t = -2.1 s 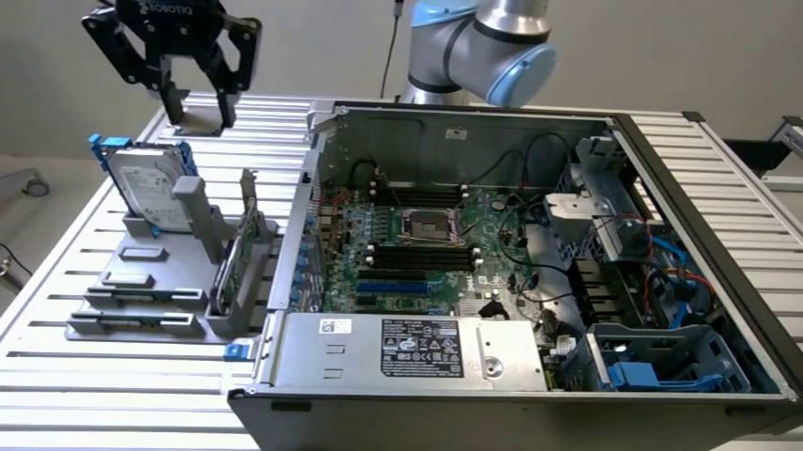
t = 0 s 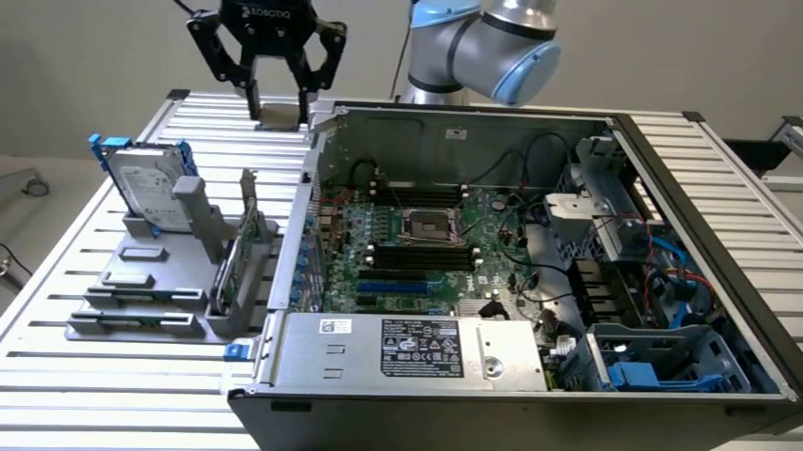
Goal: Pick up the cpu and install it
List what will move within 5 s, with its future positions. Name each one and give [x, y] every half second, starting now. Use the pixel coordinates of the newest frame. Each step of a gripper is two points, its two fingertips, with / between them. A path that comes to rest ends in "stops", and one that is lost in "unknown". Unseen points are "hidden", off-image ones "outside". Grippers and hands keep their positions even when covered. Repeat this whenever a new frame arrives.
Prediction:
silver square CPU: [279, 118] [301, 118] [323, 118] [344, 118] [365, 119] [386, 121] [405, 124] [423, 128] [438, 135] [447, 144] [446, 152]
gripper: [301, 119]/[258, 116] [322, 119]/[280, 116] [344, 119]/[303, 116] [364, 120]/[325, 117] [385, 121]/[346, 118] [404, 122]/[366, 119] [422, 126]/[385, 123] [439, 130]/[404, 127] [457, 135]/[421, 133] [466, 144]/[431, 142] [463, 152]/[429, 150]

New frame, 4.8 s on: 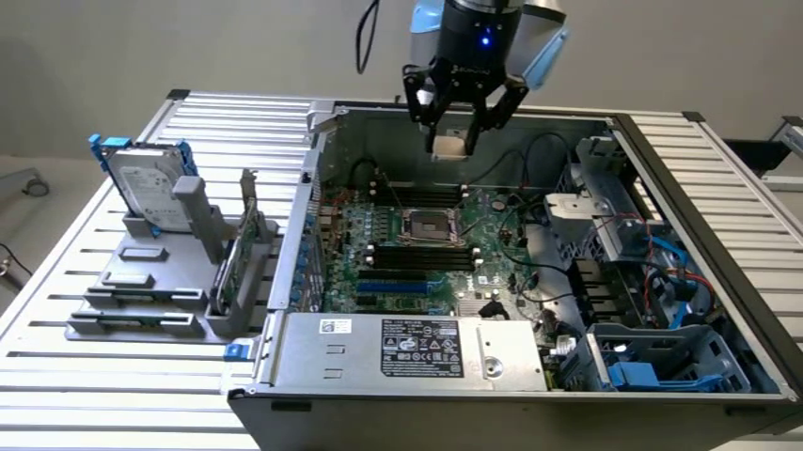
silver square CPU: [448, 149] [443, 155] [438, 158] [437, 159] [437, 159] [437, 159] [436, 161] [435, 163] [434, 167] [434, 170] [432, 173]
gripper: [465, 150]/[431, 147] [459, 156]/[425, 154] [453, 161]/[419, 159] [453, 161]/[419, 159] [453, 161]/[419, 159] [453, 161]/[419, 159] [452, 164]/[418, 160] [452, 167]/[418, 161] [451, 170]/[418, 163] [451, 175]/[418, 166] [450, 179]/[419, 168]

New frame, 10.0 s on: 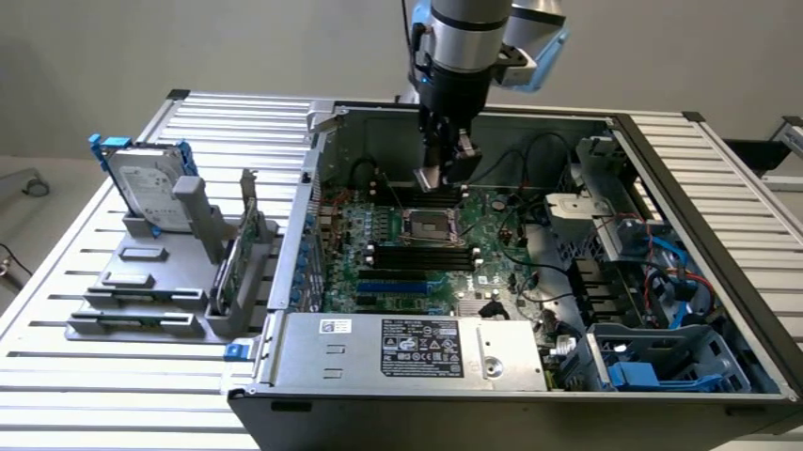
silver square CPU: [434, 178] [435, 180] [436, 183] [437, 187] [433, 192] [431, 197] [429, 202] [427, 207] [427, 211] stops
gripper: [443, 189]/[432, 167] [442, 192]/[434, 169] [441, 195]/[435, 172] [440, 200]/[437, 177] [436, 205]/[435, 182] [429, 210]/[428, 186] [427, 214]/[426, 191] [426, 219]/[426, 196] [428, 223]/[427, 200] stops

